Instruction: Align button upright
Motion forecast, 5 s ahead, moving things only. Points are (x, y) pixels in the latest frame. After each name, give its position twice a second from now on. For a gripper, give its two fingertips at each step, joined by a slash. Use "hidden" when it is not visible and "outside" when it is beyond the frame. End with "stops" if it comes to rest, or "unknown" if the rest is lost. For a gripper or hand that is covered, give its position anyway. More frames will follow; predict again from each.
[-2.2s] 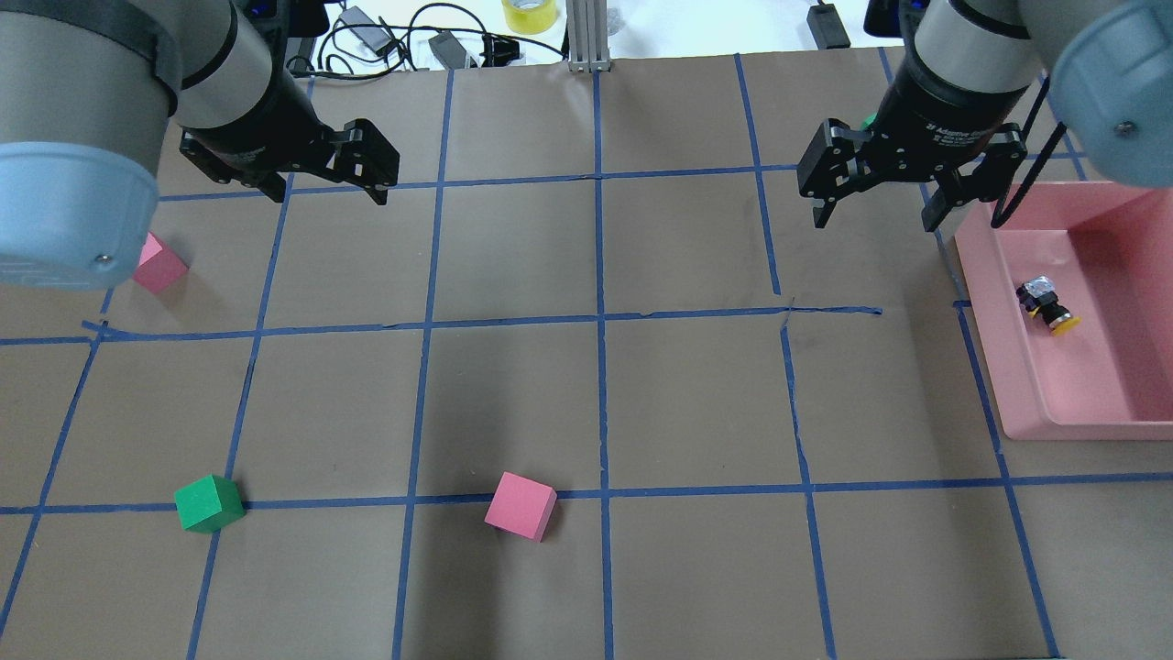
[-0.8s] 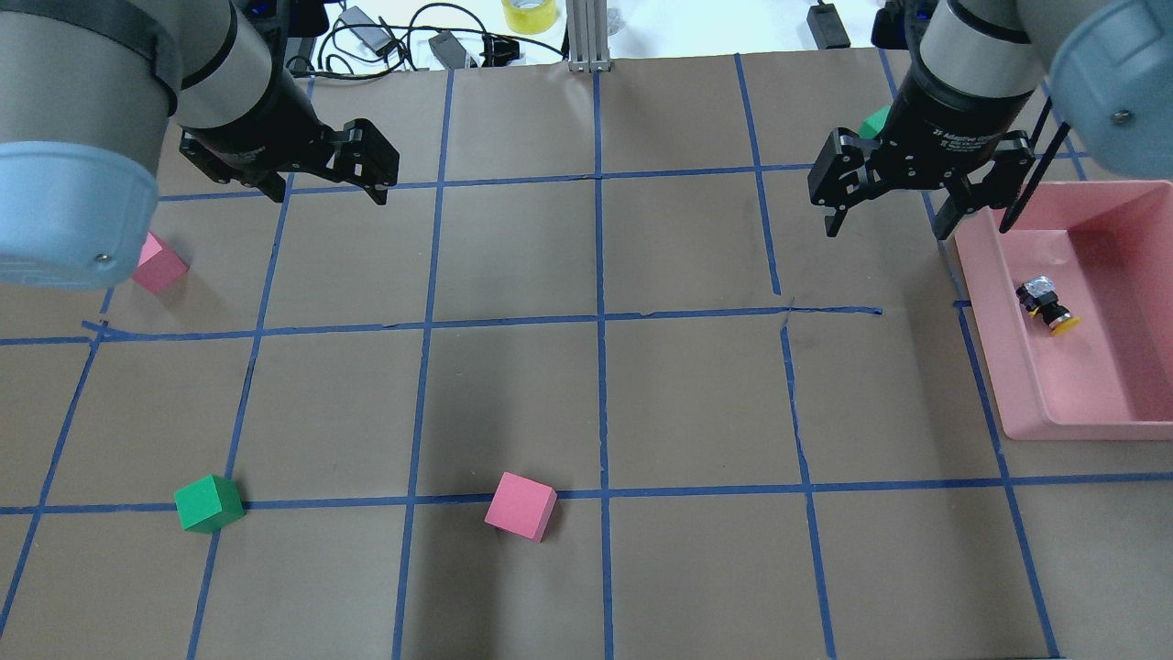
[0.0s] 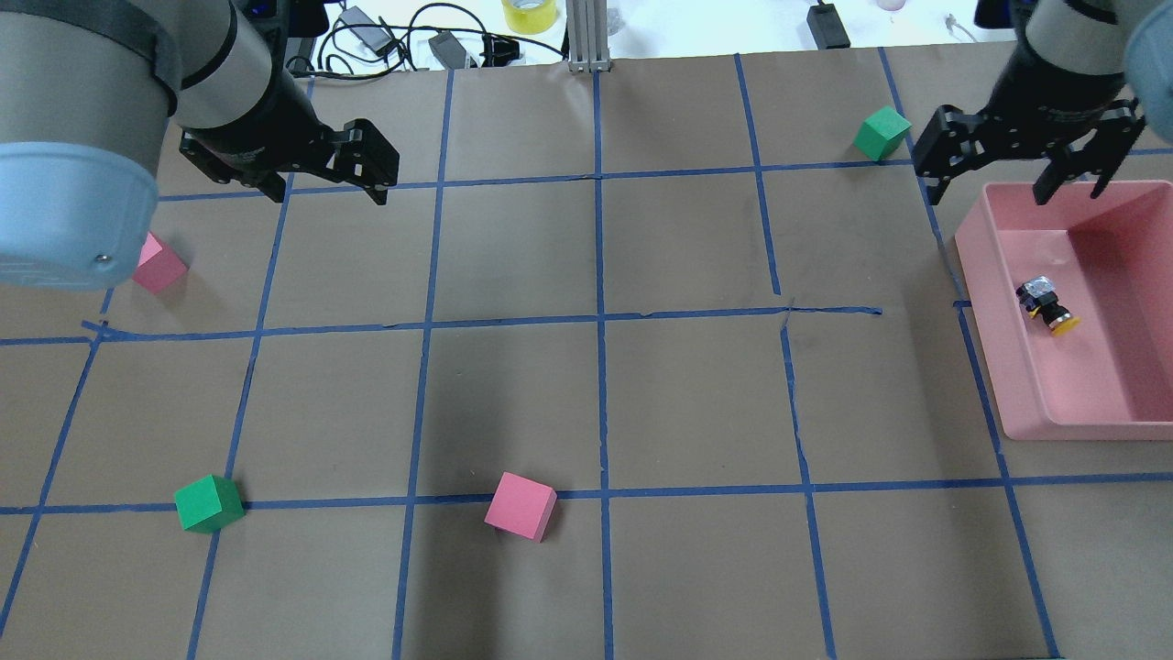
robot's right gripper: (931, 199)/(1030, 199) (1060, 203)/(1155, 204) (1061, 241)/(1146, 243) (1052, 279)/(1126, 283) (1047, 309)/(1115, 315) (1042, 333)/(1113, 341) (1048, 339)/(1119, 345) (1074, 338)/(1093, 340) (1127, 282)/(1128, 282) (1122, 266)/(1123, 266) (1072, 300)/(1115, 305)

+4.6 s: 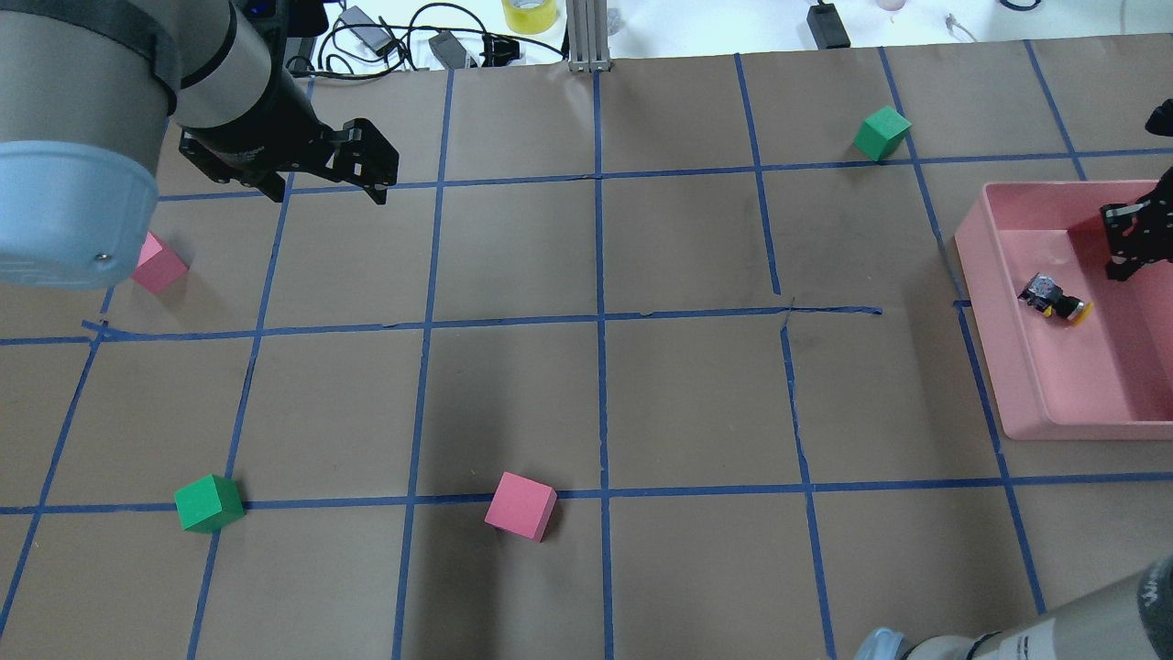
robot's right gripper: (1112, 274)/(1117, 274) (1064, 305)/(1117, 312) (1053, 324)/(1126, 329) (1070, 362)/(1146, 362) (1078, 377)/(1154, 375) (1061, 312)/(1134, 315) (1053, 292)/(1125, 302) (1051, 292)/(1122, 305) (1048, 295)/(1119, 307) (1046, 294)/(1114, 296) (1047, 288)/(1111, 279)

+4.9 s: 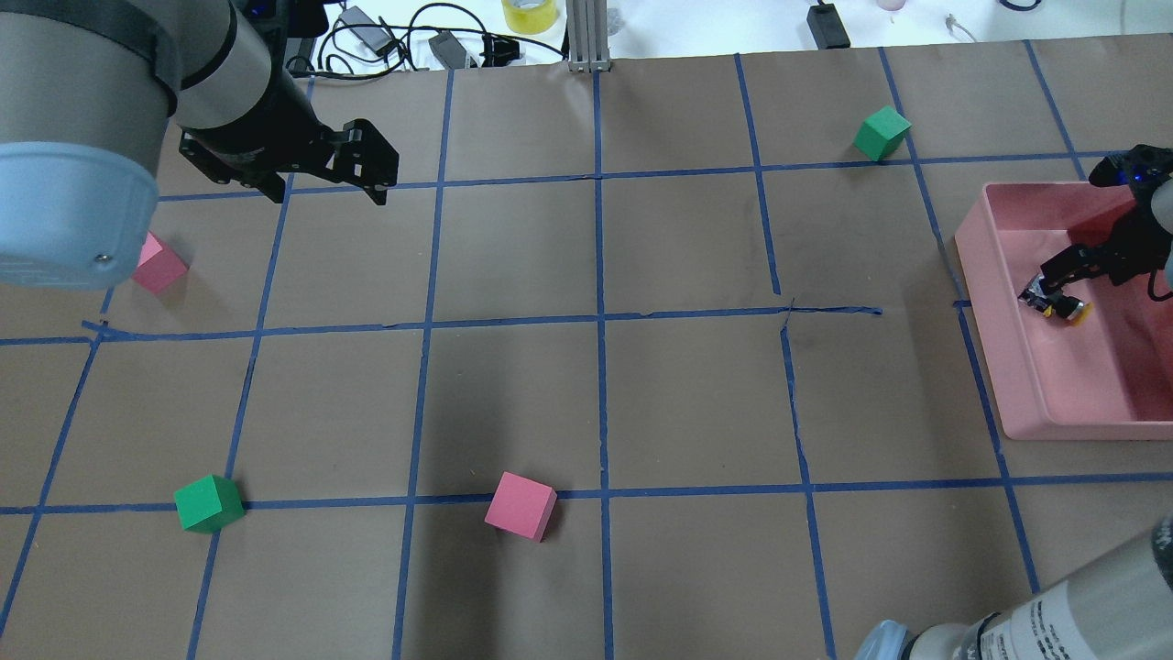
robot's right gripper: (1046, 288)/(1110, 280) (1044, 293)/(1104, 277) (1046, 296)/(1102, 275) (1052, 272)/(1122, 276) (1057, 255)/(1125, 285) (1070, 253)/(1131, 295) (1079, 256)/(1136, 304) (1083, 258)/(1136, 308) (1085, 256)/(1138, 307) (1080, 259)/(1133, 309) (1078, 258)/(1143, 298)

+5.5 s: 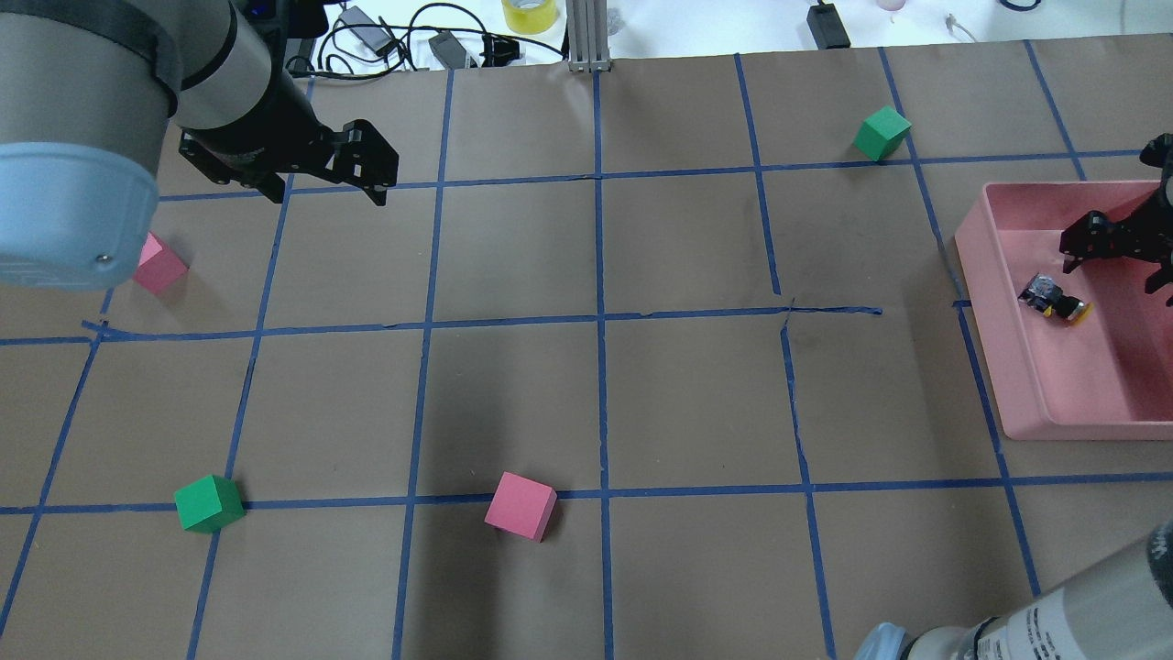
robot's right gripper: (1070, 267)/(1145, 286) (1042, 267)/(1114, 267) (1032, 270)/(1089, 246) (1025, 267)/(1074, 234) (1023, 271)/(1066, 233) (1021, 274)/(1062, 236) (1022, 275)/(1061, 236) (1024, 281)/(1062, 241) (1035, 297)/(1071, 257) (1035, 304)/(1071, 264) (1046, 310)/(1081, 270)

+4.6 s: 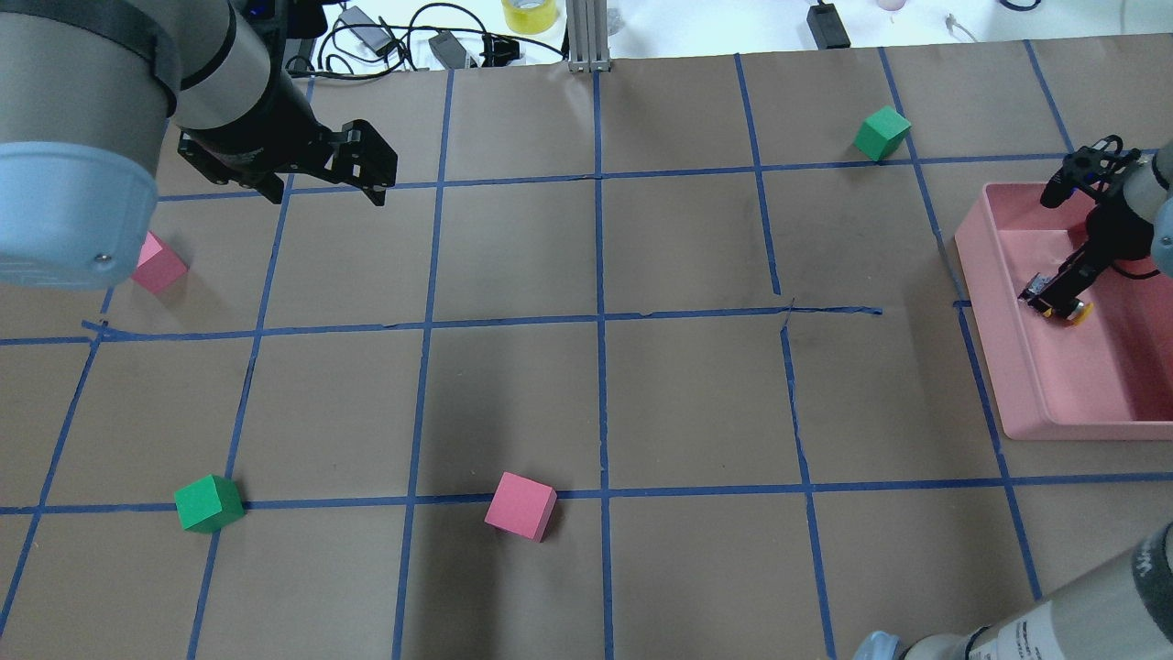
robot's right gripper: (1037, 305)/(1073, 266) (1045, 312)/(1081, 272) (1042, 319)/(1076, 279) (1038, 324)/(1072, 285) (1052, 326)/(1071, 306) (1063, 322)/(1073, 312) (1119, 269)/(1119, 269) (1112, 267)/(1113, 266) (1065, 318)/(1102, 290) (1046, 343)/(1085, 312) (1039, 351)/(1077, 321)

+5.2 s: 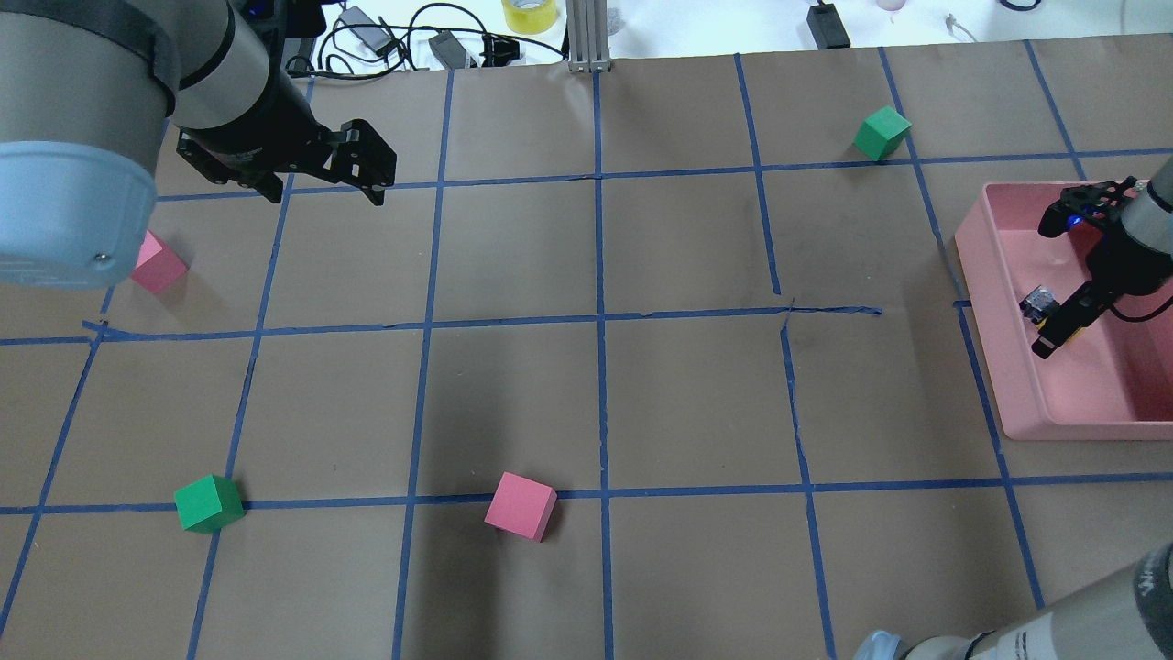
black and yellow push button: (1050, 313) (1050, 313) (1050, 313) (1050, 313) (1050, 313) (1050, 313) (1051, 314) (1054, 315) (1061, 306) (1092, 268) (1090, 213)
robot's right gripper: (1038, 352)/(1077, 322) (1053, 335)/(1094, 301) (1051, 327)/(1093, 292) (1050, 330)/(1091, 294) (1052, 334)/(1091, 298) (1051, 340)/(1089, 304) (1047, 344)/(1084, 308) (1061, 342)/(1079, 326) (1070, 336)/(1089, 320) (1099, 301)/(1122, 284) (1109, 245)/(1138, 231)

